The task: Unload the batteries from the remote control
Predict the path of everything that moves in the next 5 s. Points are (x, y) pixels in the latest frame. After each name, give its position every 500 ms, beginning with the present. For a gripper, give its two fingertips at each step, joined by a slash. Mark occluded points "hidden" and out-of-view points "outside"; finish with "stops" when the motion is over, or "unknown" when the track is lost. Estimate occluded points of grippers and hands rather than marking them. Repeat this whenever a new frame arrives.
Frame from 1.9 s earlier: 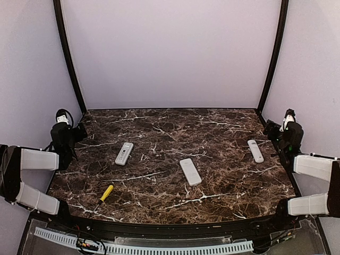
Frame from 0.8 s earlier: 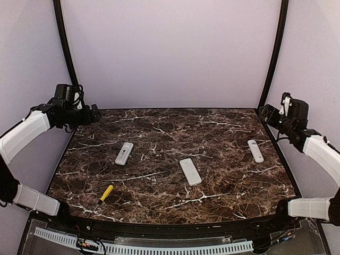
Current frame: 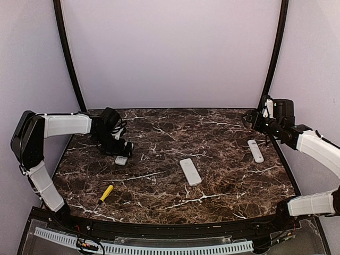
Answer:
white remote control with printed label: (124, 154) (124, 154) (124, 154) (124, 154) (126, 143) (142, 144) (151, 148) (151, 148) (159, 146) (162, 126) (162, 126)
robot's left gripper: (114, 155)/(132, 157) (114, 159)/(129, 161) (114, 159)/(126, 161) (116, 159)/(125, 161) (117, 153)/(126, 156) (134, 149)/(141, 155) (141, 154)/(148, 162) (141, 154)/(148, 163) (136, 143)/(150, 154) (134, 144)/(143, 140) (139, 143)/(145, 138)
robot's right gripper: (241, 117)/(257, 122) (242, 115)/(258, 121) (245, 114)/(261, 120) (246, 114)/(263, 121) (237, 112)/(251, 118) (180, 128)/(191, 130) (155, 142)/(163, 147) (156, 144)/(158, 145) (164, 144)/(165, 146) (171, 123)/(171, 123) (171, 123)/(172, 123)

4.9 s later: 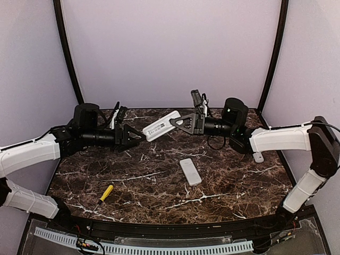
white remote control with printed label: (162, 126) (162, 129) (161, 130) (161, 131) (161, 131) (160, 134) (158, 144) (155, 150) (156, 152) (157, 152) (149, 146)
robot's left gripper: (139, 143)/(145, 138) (140, 142)/(145, 137) (141, 144)/(146, 139) (142, 144)/(147, 140) (144, 143)/(148, 139) (136, 138)/(144, 132) (146, 139)/(150, 138) (155, 144)/(156, 143) (158, 144)/(158, 143) (158, 143)/(159, 143) (150, 138)/(151, 137)
robot's right gripper: (171, 123)/(172, 123) (170, 126)/(171, 126) (170, 127)/(171, 127) (169, 128)/(170, 128) (169, 128)/(170, 128) (167, 130)/(168, 130) (165, 139)/(166, 139) (163, 144)/(163, 144) (163, 145)/(163, 145) (162, 144)/(162, 143) (169, 137)/(176, 132)

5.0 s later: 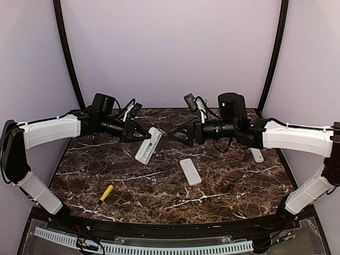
robot's right gripper: (169, 137)/(176, 131) (150, 154)/(162, 143) (141, 156)/(155, 142) (140, 161)/(154, 145) (140, 160)/(154, 145) (141, 158)/(152, 145) (140, 158)/(152, 144) (138, 156)/(151, 142) (136, 156)/(149, 141) stops

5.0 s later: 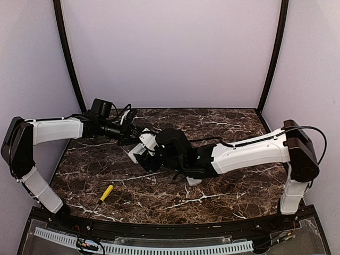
white remote control with printed label: (143, 148) (143, 148) (143, 149) (143, 149) (138, 141) (135, 135) (134, 134) (134, 134) (137, 138) (142, 143) (146, 149)
robot's left gripper: (146, 140)/(147, 139) (146, 140)/(147, 139) (146, 140)/(147, 139) (145, 141)/(146, 140) (137, 130)/(139, 129) (133, 127)/(135, 126) (130, 127)/(132, 126) (129, 127)/(131, 126) (127, 132)/(138, 123) (133, 136)/(143, 126) (135, 143)/(142, 137)
robot's right gripper: (135, 155)/(150, 140) (136, 155)/(151, 140) (139, 150)/(155, 136) (144, 147)/(163, 133) (145, 131)/(164, 128) (130, 141)/(147, 137) (128, 147)/(142, 144) (132, 145)/(141, 144) (141, 150)/(149, 146) (150, 158)/(156, 150) (151, 164)/(156, 154)

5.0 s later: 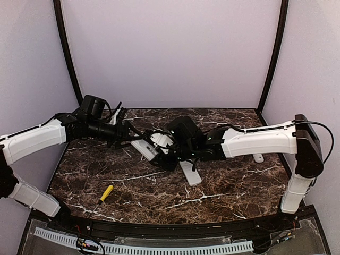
white remote control with printed label: (146, 149) (145, 153) (146, 154) (144, 154) (139, 140) (134, 125) stops
robot's left gripper: (135, 143)/(142, 136) (137, 145)/(142, 140) (139, 147)/(142, 143) (139, 147)/(141, 144) (130, 127)/(131, 126) (125, 121)/(126, 119) (126, 121)/(127, 119) stops
robot's right gripper: (151, 163)/(156, 154) (152, 165)/(157, 155) (153, 166)/(158, 155) (152, 166)/(161, 150) (158, 128)/(171, 126) (150, 130)/(158, 133) (145, 125)/(152, 127) (145, 126)/(151, 128) (144, 127)/(151, 128) (143, 126)/(150, 127) (139, 125)/(144, 126)

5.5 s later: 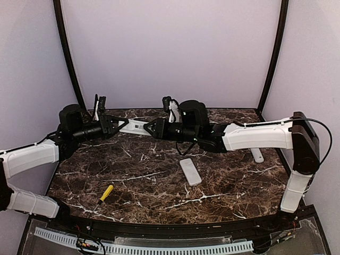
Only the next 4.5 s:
white remote control with printed label: (136, 127) (136, 127) (136, 128) (137, 128) (137, 128) (137, 128) (137, 129) (138, 132) (139, 137) (139, 137)
robot's left gripper: (127, 123)/(128, 121) (127, 123)/(128, 121) (127, 124)/(128, 122) (127, 124)/(128, 122) (127, 124)/(128, 122) (127, 124)/(128, 123) (128, 125)/(129, 123) (129, 127)/(131, 126) (130, 131)/(132, 130) (130, 132)/(132, 130)
robot's right gripper: (144, 127)/(151, 128) (146, 130)/(153, 130) (146, 128)/(152, 129) (145, 125)/(151, 126) (145, 129)/(151, 129) (144, 128)/(150, 129) (141, 129)/(146, 129) (145, 131)/(153, 132) (144, 133)/(155, 134) (144, 134)/(153, 136)

